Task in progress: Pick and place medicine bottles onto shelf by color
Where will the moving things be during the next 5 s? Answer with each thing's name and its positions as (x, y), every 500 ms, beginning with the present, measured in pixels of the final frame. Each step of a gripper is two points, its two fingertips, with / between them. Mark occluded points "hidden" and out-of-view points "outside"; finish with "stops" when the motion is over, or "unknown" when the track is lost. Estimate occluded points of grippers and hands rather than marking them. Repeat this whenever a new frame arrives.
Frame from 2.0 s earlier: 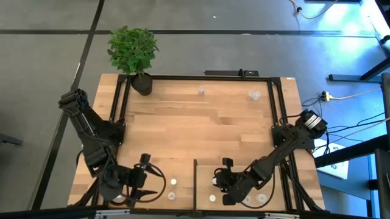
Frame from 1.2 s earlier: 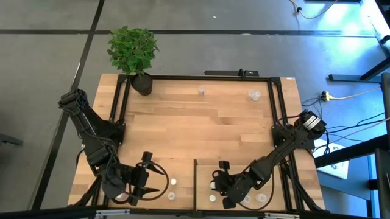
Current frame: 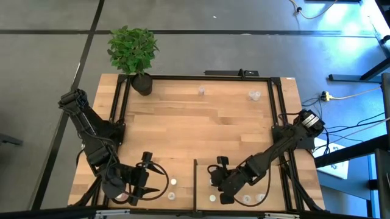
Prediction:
robot's right gripper: (212, 185)/(211, 179) (211, 184)/(211, 178) (211, 186)/(211, 181) (211, 188)/(211, 182) (210, 187)/(210, 182) (210, 189)/(210, 181) (210, 190)/(210, 180) (211, 190)/(211, 179) (206, 193)/(205, 181) (200, 185)/(199, 173) (200, 185)/(199, 173)

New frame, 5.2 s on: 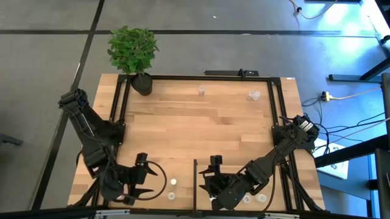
robot's left gripper: (157, 176)/(154, 190) (162, 176)/(161, 189) (165, 187)/(163, 201) (166, 189)/(165, 202) (171, 192)/(170, 204) (172, 190)/(171, 202) stops

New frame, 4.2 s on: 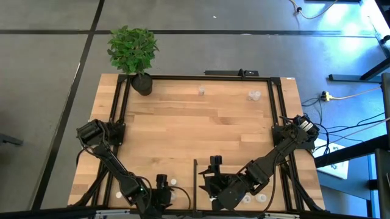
translucent medicine bottle: (171, 196) (171, 196) (171, 196) (171, 196) (171, 198) (170, 191) (171, 169) (186, 145) (199, 133) hidden hidden
robot's left gripper: (174, 191)/(172, 203) (174, 191)/(172, 204) (174, 190)/(172, 203) (175, 191)/(173, 202) (174, 195)/(173, 201) (172, 199)/(172, 205) (175, 165)/(176, 171) (191, 136)/(192, 141) (201, 130)/(201, 135) (205, 128)/(206, 132) (206, 128)/(206, 132)
robot's right gripper: (200, 186)/(199, 174) (200, 186)/(199, 174) (200, 186)/(199, 174) (200, 186)/(199, 174) (200, 186)/(199, 174) (200, 186)/(199, 174) (203, 183)/(202, 170) (210, 177)/(210, 165) (210, 155)/(212, 144) (209, 152)/(211, 140) (208, 152)/(211, 141)

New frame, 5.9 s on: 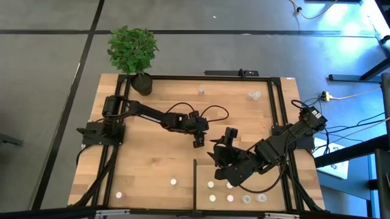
robot's left gripper: (205, 128)/(206, 133) (205, 125)/(206, 130) (205, 125)/(206, 130) (205, 126)/(206, 130) (205, 125)/(207, 131) (205, 121)/(207, 129) (197, 117)/(199, 127) (178, 124)/(180, 135) (166, 130)/(170, 141) (158, 132)/(162, 142) (154, 133)/(159, 144)
robot's right gripper: (208, 152)/(211, 141) (208, 152)/(211, 141) (208, 152)/(211, 141) (208, 152)/(211, 141) (208, 152)/(211, 141) (208, 152)/(211, 141) (207, 153)/(210, 141) (206, 155)/(209, 144) (206, 162)/(207, 150) (203, 151)/(206, 140) (205, 139)/(205, 129)

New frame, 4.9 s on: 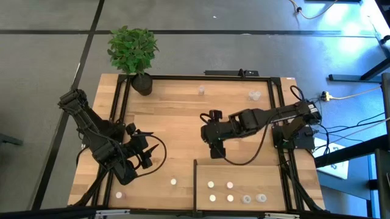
robot's right gripper: (205, 141)/(204, 131) (207, 129)/(208, 120) (204, 130)/(205, 122) (203, 128)/(203, 119) (203, 130)/(203, 122) (204, 131)/(203, 124) (202, 131)/(203, 124) (203, 130)/(203, 125) (202, 131)/(203, 126) (202, 132)/(203, 127) (209, 130)/(210, 124)

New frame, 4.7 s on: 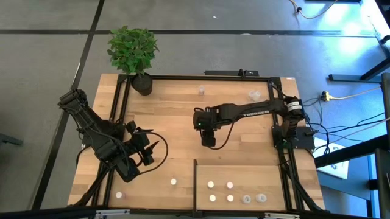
translucent medicine bottle: hidden hidden hidden hidden hidden (278, 181) (279, 190) (279, 195) stops
robot's left gripper: (154, 130)/(159, 140) (154, 130)/(159, 140) (154, 131)/(159, 141) (155, 128)/(160, 138) (157, 127)/(162, 137) (167, 151)/(168, 163) (172, 166)/(170, 179) (174, 169)/(171, 183) (175, 166)/(173, 180) stops
robot's right gripper: (203, 133)/(204, 127) (215, 127)/(216, 121) (227, 125)/(229, 118) (246, 125)/(249, 119) (254, 147)/(257, 142) (259, 167)/(262, 161) (262, 182)/(264, 176) (262, 185)/(264, 179) (259, 187)/(261, 180) stops

